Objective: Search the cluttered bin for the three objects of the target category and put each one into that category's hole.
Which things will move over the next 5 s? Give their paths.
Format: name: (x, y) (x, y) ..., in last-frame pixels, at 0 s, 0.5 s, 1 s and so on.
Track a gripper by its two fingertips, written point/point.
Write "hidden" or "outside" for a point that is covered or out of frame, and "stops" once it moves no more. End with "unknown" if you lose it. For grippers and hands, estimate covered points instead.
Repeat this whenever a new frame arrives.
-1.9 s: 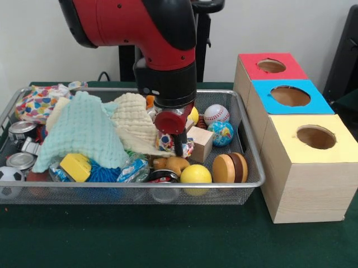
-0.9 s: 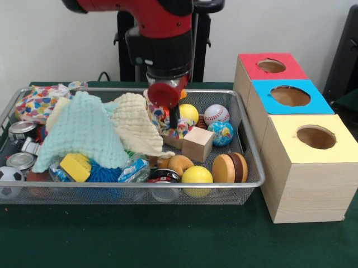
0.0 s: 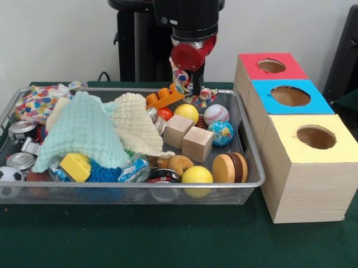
colorful polka-dot wrapper: (190, 88) (230, 104) (249, 104) (263, 78) (294, 60) (303, 72) (309, 98) (300, 113) (301, 116) (306, 122) (315, 128)
gripper: (199, 93)/(199, 93) (231, 105)/(231, 105) (256, 107)/(256, 107) (276, 70)/(276, 70) (297, 57)/(297, 57) (305, 72)/(305, 72) (309, 97)/(309, 97) (300, 116)/(300, 116) (301, 122)/(301, 122) (307, 126)/(307, 126) (319, 134)/(319, 134)

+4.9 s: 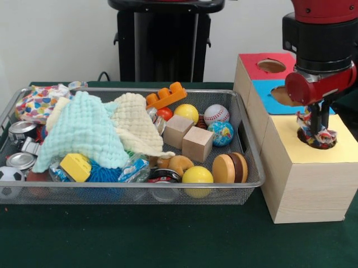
colorful polka-dot wrapper: (315, 128) (316, 128) (309, 128) (304, 130) (304, 131) (308, 133) (315, 139) (316, 143) (314, 148) (313, 143) (312, 134)
gripper: (317, 132)/(317, 132) (320, 132)/(320, 132) (310, 129)/(310, 129) (302, 138)/(302, 138) (302, 140)/(302, 140) (306, 141)/(306, 141) (322, 150)/(322, 150) (319, 153)/(319, 153) (321, 159)/(306, 164) (323, 159)/(308, 164) (322, 136)/(307, 142)

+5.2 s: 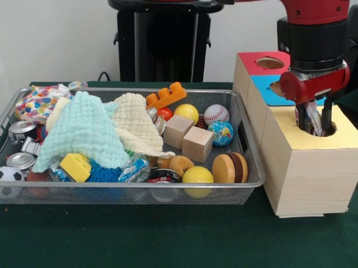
colorful polka-dot wrapper: (312, 128) (314, 128) (309, 131) (309, 131) (308, 132) (308, 132) (310, 134) (313, 142) stops
gripper: (321, 130)/(306, 136) (323, 128)/(308, 134) (313, 130)/(313, 130) (311, 128)/(311, 128) (320, 128)/(302, 135) (321, 128)/(304, 135) (330, 127)/(312, 134) outside/(344, 128) (347, 100)/(327, 108) (300, 87)/(280, 93) (276, 87)/(259, 93)

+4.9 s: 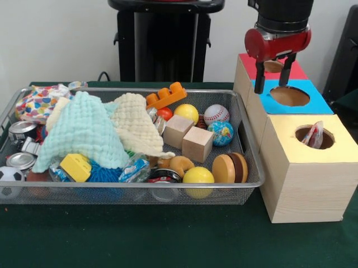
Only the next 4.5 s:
gripper: (279, 87)/(261, 93) (259, 76)/(241, 81) (223, 31)/(203, 33) (192, 4)/(170, 3) outside outside outside outside outside outside

